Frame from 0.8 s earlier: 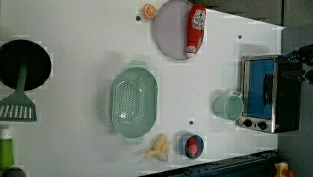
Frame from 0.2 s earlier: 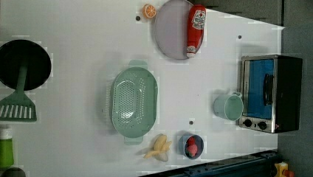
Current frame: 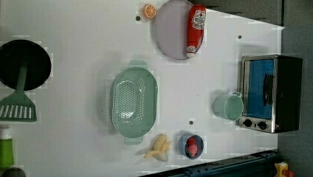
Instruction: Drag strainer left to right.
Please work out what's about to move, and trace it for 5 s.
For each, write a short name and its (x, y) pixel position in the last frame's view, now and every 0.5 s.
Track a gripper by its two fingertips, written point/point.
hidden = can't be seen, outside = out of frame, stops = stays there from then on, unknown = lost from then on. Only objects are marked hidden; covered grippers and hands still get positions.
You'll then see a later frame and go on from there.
green oval strainer: (134, 102) (134, 102) (134, 102) (134, 102) (137, 103) (137, 101) (138, 101) (147, 98) (160, 96) (177, 97) (191, 97)
black robot gripper: outside (209, 90)/(226, 113) (148, 104)/(161, 130) (118, 89)/(125, 116) (134, 94)/(137, 115) (133, 90)/(136, 113) (138, 89)/(140, 110) (148, 86)/(149, 108) (163, 86)/(163, 107) (180, 86)/(180, 106) (193, 84)/(194, 104)

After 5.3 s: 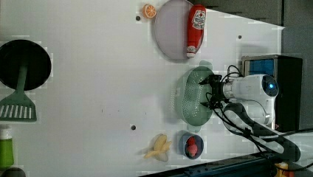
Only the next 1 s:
green oval strainer: (198, 96) (203, 98) (204, 98)
black robot gripper: (199, 83)/(200, 103) (202, 86)/(204, 105) (216, 87)/(222, 107)

